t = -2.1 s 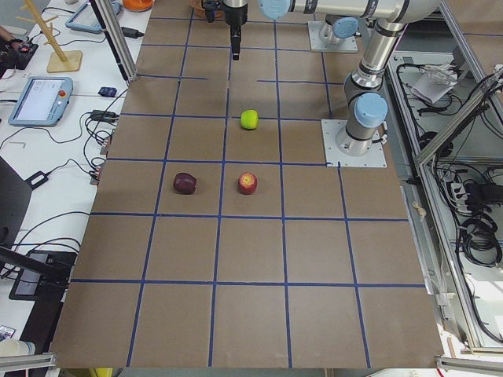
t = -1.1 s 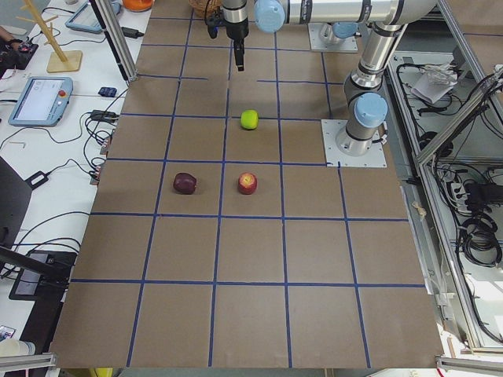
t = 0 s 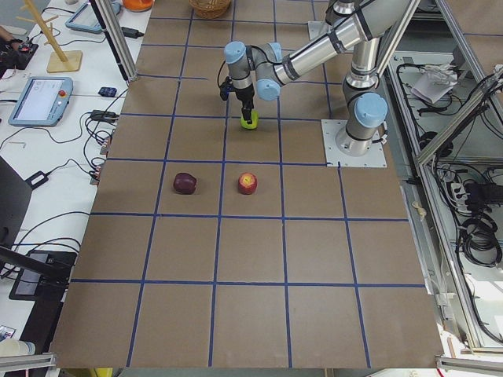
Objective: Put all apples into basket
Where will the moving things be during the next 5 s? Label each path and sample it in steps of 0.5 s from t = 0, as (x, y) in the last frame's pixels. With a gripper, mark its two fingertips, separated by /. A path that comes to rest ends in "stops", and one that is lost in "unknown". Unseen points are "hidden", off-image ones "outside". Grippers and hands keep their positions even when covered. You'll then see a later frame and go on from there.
green apple: (249, 119) (248, 119) (244, 112) (235, 94) (225, 75) (227, 75) (228, 76) (228, 76) (227, 71) (222, 51) (217, 31)
robot's left gripper: (250, 123)/(252, 109) (251, 129)/(253, 115) (243, 123)/(243, 111) (227, 88)/(224, 75) (226, 80)/(222, 67) (229, 81)/(225, 66) (220, 79)/(216, 64) (228, 108)/(228, 92) (230, 146)/(235, 128) (238, 181)/(245, 163) (245, 188)/(251, 170)
robot's right gripper: outside outside outside outside outside outside outside (220, 27)/(221, 17) (220, 70)/(222, 59) (226, 83)/(228, 73) (222, 69)/(224, 60)

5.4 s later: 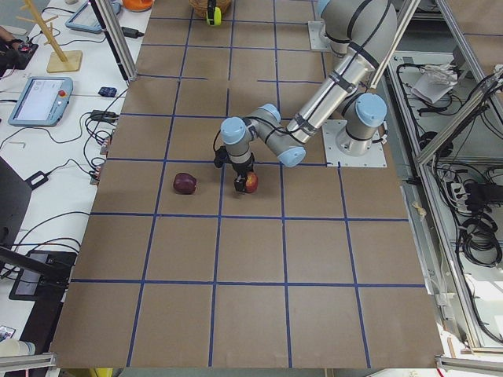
red-yellow apple: (248, 182) (238, 150) (227, 117) (217, 85) (221, 82) (227, 80) (229, 79) (229, 79) (226, 70) (219, 52) (212, 34)
robot's left gripper: (244, 191)/(251, 173) (236, 174)/(240, 159) (222, 127)/(220, 114) (218, 94)/(213, 82) (229, 82)/(225, 71) (229, 86)/(223, 72) (211, 107)/(208, 90) (187, 141)/(191, 123) (173, 174)/(181, 155) (178, 191)/(185, 172) (181, 194)/(188, 176)
robot's right gripper: (212, 25)/(214, 16) outside outside outside outside outside (212, 22)/(213, 13) (218, 64)/(220, 54) (222, 80)/(225, 70) (227, 88)/(229, 77) (214, 55)/(215, 46)

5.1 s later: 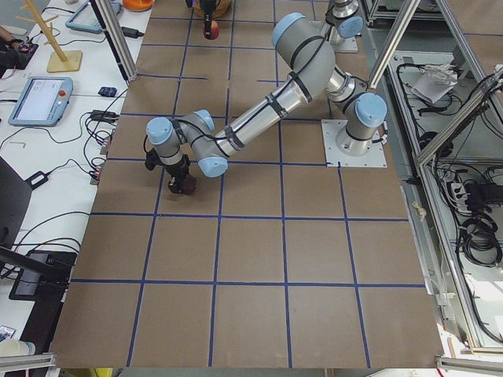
dark red apple: (185, 183) (195, 143) (205, 104) (217, 91) (229, 77) (231, 75) (231, 75) (231, 75) (231, 75) hidden hidden
robot's left gripper: (181, 193)/(188, 175) (192, 164)/(195, 149) (206, 112)/(204, 99) (224, 85)/(221, 74) (232, 80)/(228, 66) (239, 65)/(235, 51) (251, 59)/(250, 44) (244, 64)/(244, 49) (241, 62)/(241, 46) stops
robot's right gripper: (208, 39)/(209, 30) outside outside outside outside (205, 5)/outside (216, 47)/(219, 37) (231, 71)/(234, 61) (231, 82)/(233, 72) (228, 76)/(230, 67) (214, 31)/(216, 22)

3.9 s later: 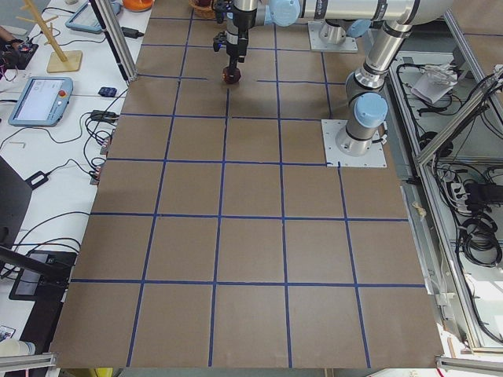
robot's right gripper: (232, 80)/(234, 70) (229, 80)/(231, 70) (218, 45)/(220, 36) (213, 1)/outside outside outside outside outside outside stops

